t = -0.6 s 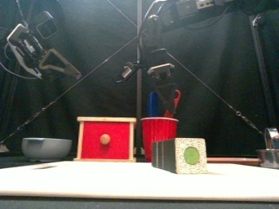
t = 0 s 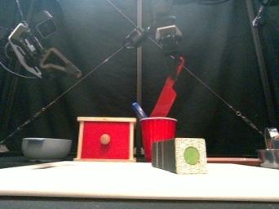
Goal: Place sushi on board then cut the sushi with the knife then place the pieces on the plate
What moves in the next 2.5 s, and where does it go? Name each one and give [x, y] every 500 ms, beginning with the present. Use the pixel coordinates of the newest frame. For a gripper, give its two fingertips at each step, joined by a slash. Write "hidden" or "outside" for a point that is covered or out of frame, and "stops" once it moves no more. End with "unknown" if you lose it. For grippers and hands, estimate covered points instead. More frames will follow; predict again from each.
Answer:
red plastic knife: [165, 97] [153, 49] [150, 51] [148, 63] [147, 74] [146, 83]
left gripper: [81, 75]/[78, 77] [80, 63]/[78, 65] [82, 59]/[78, 61] [92, 68]/[91, 75] [102, 78]/[103, 90] [110, 85]/[113, 101]
right gripper: [175, 80]/[172, 79] [171, 34]/[170, 32] [174, 44]/[172, 41] [175, 56]/[173, 53] [177, 68]/[175, 65] [178, 78]/[177, 75]

